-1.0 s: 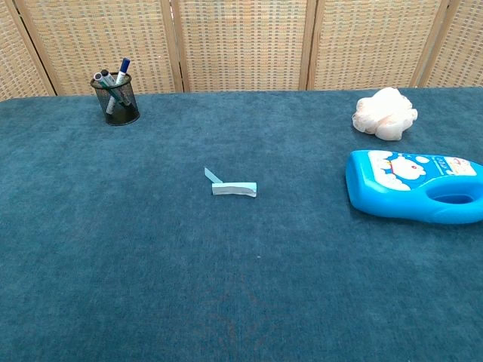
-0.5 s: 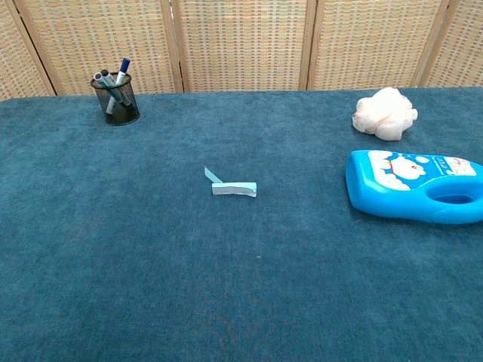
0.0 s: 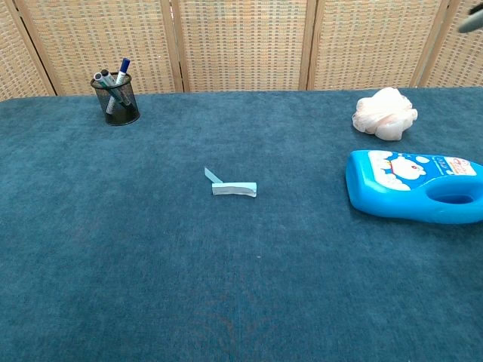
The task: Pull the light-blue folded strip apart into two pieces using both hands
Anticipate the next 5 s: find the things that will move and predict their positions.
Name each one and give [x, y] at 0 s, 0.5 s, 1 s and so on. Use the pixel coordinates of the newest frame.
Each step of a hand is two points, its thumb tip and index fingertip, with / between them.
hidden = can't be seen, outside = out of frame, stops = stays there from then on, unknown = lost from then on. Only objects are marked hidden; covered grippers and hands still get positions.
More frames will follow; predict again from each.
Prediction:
light-blue folded paper strip: [234, 189] [234, 189] [234, 189] [234, 189] [234, 189] [234, 189] [233, 183] [233, 151] [246, 138] stops
thin light-blue paper slip: [214, 177] [214, 177] [214, 177] [214, 177] [214, 177] [213, 178] [208, 175] [203, 144] [212, 131] [212, 129] [209, 133]
left robot hand: outside outside outside outside outside outside outside outside [126, 137]/[148, 97] [163, 132]/[171, 109] [188, 138]/[194, 118]
right robot hand: [481, 94]/[460, 29] [333, 142]/[311, 100] [272, 169]/[256, 136] [251, 190]/[237, 158] [246, 197]/[237, 172] [247, 195]/[242, 180] [244, 183]/[242, 175] [244, 151]/[241, 142] [257, 138]/[254, 129] stops

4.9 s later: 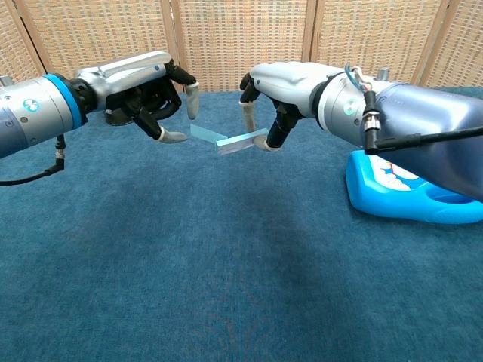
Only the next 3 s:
light-blue folded paper strip: [243, 141] [244, 139] [249, 138] [250, 136] [264, 138] [259, 161] [243, 184]
thin light-blue paper slip: [208, 134] [211, 129] [215, 133] [217, 133] [168, 135] [129, 168] [124, 178]
left robot hand: [186, 138]/[192, 118] [199, 137]/[202, 121] [206, 134]/[205, 126] [208, 134]/[203, 129] [157, 138]/[155, 133] [93, 151]/[113, 113] [19, 121]/[34, 41]
right robot hand: [254, 140]/[251, 132] [255, 138]/[252, 129] [260, 137]/[257, 128] [262, 136]/[259, 127] [276, 137]/[273, 129] [271, 158]/[263, 143] [308, 130]/[285, 61]

